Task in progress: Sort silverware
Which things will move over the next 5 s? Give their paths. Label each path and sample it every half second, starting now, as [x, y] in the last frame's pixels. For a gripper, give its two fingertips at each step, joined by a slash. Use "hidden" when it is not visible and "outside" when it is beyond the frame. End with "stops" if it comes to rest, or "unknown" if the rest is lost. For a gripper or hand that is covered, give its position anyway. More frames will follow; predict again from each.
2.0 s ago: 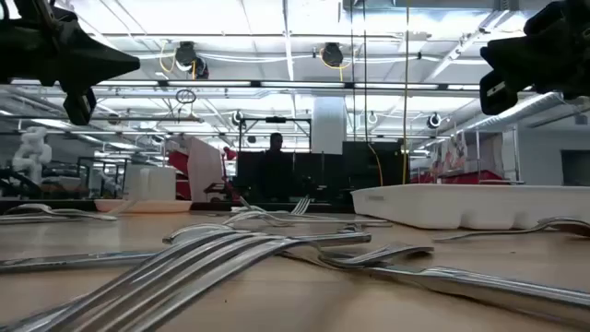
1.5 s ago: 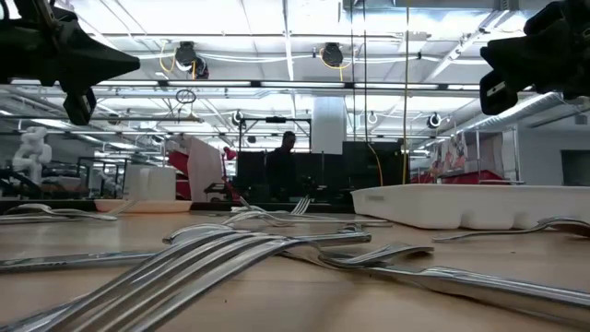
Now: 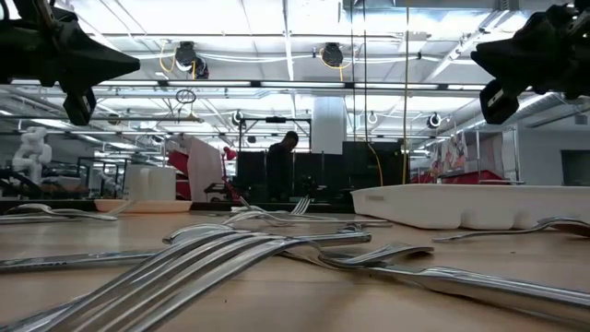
small silver fork: [525, 231] [525, 231] [525, 231] [525, 231] [525, 231] [525, 231] [525, 231] [525, 231] [525, 231] [527, 230] [508, 200]
robot's left gripper: [139, 66]/[138, 64] [140, 68]/[139, 66] [145, 68]/[145, 66] [145, 50]/[145, 48] [145, 52]/[145, 50] outside outside outside outside outside outside
robot's right gripper: [476, 49]/[472, 54] [472, 23]/[469, 28] [470, 15]/[468, 20] outside outside outside [477, 44]/[458, 65] [547, 120]/[510, 132] [561, 204]/[526, 207] [568, 249]/[554, 246] [548, 223]/[548, 223]

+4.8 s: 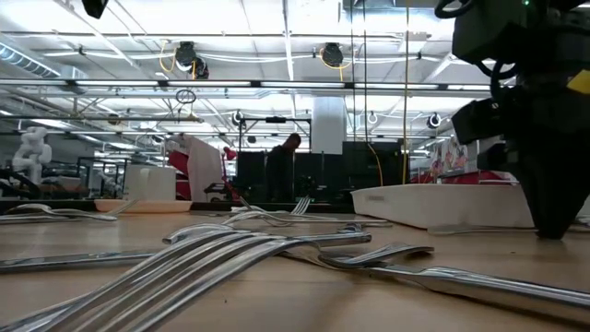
small silver fork: [521, 230] [489, 157] hidden hidden hidden hidden hidden hidden [444, 155] [497, 157] [542, 158]
robot's left gripper: outside outside outside outside outside outside outside outside outside [317, 43]/[319, 35] [314, 54]/[316, 46]
robot's right gripper: [560, 243]/[559, 243] [489, 165]/[489, 165] [408, 86]/[408, 86] [404, 15]/[404, 15] outside outside outside [393, 5]/[393, 5] [426, 139]/[426, 139] [507, 125]/[507, 125] [523, 167]/[523, 167]

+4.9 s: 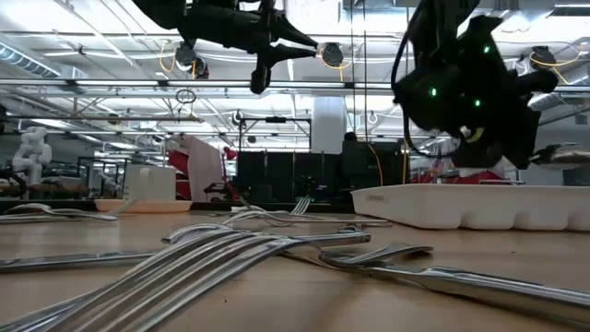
small silver fork: [539, 159] [551, 155] [562, 151] [573, 148] [554, 198] [539, 238] [540, 237] [542, 236] [545, 232] [541, 231] [539, 231]
robot's left gripper: [315, 52]/[316, 43] [312, 52]/[313, 43] [307, 30]/[307, 21] [305, 28]/[305, 19] [294, 43]/[294, 33] [294, 43]/[294, 34] [293, 45]/[293, 36] [291, 51]/[291, 42] stops
robot's right gripper: [527, 166]/[527, 166] [406, 86]/[406, 86] [434, 96]/[434, 96] [576, 155]/[576, 155] outside [583, 232]/[558, 229] outside/[561, 198] outside/[577, 202] outside/[582, 217] [588, 218]/[571, 193] outside/[574, 182]

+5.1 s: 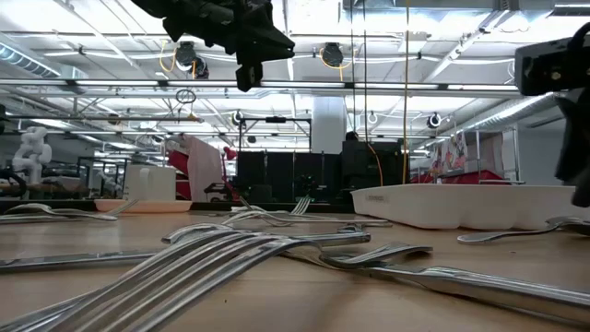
small silver fork: [539, 231] [539, 231] [539, 231] [539, 230] [528, 222] hidden hidden [483, 148] [498, 155] hidden hidden
robot's left gripper: [292, 53]/[292, 45] [292, 54]/[292, 45] [292, 53]/[292, 45] [290, 57]/[290, 49] [286, 66]/[286, 59] [284, 69]/[284, 61] [284, 69]/[284, 61] [285, 75]/[286, 68] [285, 80]/[286, 74] stops
robot's right gripper: [574, 202]/[560, 178] [588, 219]/[565, 193] [588, 219]/[564, 194] [585, 241]/[566, 215] [580, 230]/[580, 228] outside [539, 110]/[539, 110] [481, 143]/[481, 143] [483, 159]/[483, 159] [488, 194]/[488, 194] [502, 206]/[499, 207]

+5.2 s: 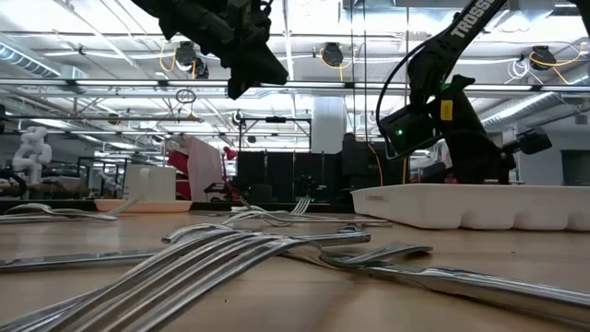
large silver fork: [244, 267] [244, 267] [244, 267] [244, 267] [244, 267] [244, 267] [244, 267] [244, 267] [244, 267] [258, 260] [301, 265]
silver spoon: [138, 269] [138, 269] [138, 269] [138, 269] [138, 269] [138, 269] [138, 269] [138, 269] [138, 269] [134, 266] [130, 260]
silver fork: [306, 218] [280, 217] [280, 217] [280, 217] [280, 217] [280, 217] [280, 217] [280, 217] [280, 217] hidden [280, 217]
robot's left gripper: [285, 81]/[286, 75] [285, 81]/[286, 76] [286, 81]/[287, 75] [286, 81]/[287, 75] [232, 32]/[231, 23] outside [111, 4]/outside [108, 13]/[105, 3] [108, 15]/[105, 6] [111, 18]/[108, 9] [113, 19]/[111, 10]
robot's right gripper: [509, 205]/[498, 208] [475, 195]/[458, 196] [440, 152]/[432, 155] [570, 90]/[559, 109] [561, 117]/[546, 143] [439, 105]/[416, 129] [365, 137]/[314, 151] [377, 128]/[259, 157] [321, 150]/[247, 160] [294, 299]/[231, 246] [287, 292]/[276, 281]

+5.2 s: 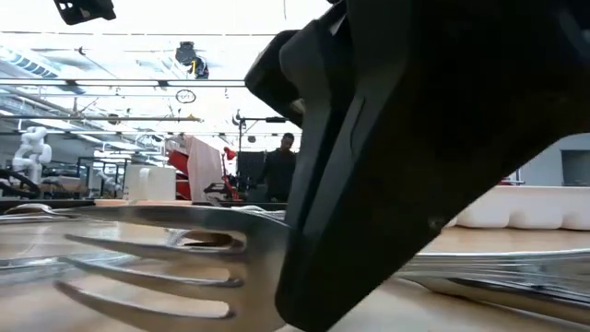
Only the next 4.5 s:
large silver fork: [318, 267] [423, 83] [414, 77] [407, 105] [348, 46] [287, 7] [289, 27] [367, 71] [421, 117] [401, 161]
silver spoon: [129, 258] [311, 134] [397, 131] [410, 153] [363, 141] [326, 156] [331, 198] [362, 222] [387, 242] [387, 242]
robot's left gripper: [113, 19]/[111, 10] [115, 19]/[112, 10] [124, 21]/[122, 13] [124, 21]/[122, 14] [127, 22]/[124, 15] [128, 22]/[126, 15] [128, 22]/[126, 15] [129, 23]/[127, 16] [135, 24]/[133, 18] [135, 25]/[133, 19]
robot's right gripper: [304, 298]/[302, 297] [360, 79]/[360, 79] [373, 110]/[373, 110] [376, 140]/[376, 139] [357, 85]/[357, 85] outside outside [323, 83]/[323, 83] [394, 146]/[394, 146] [405, 166]/[405, 166]

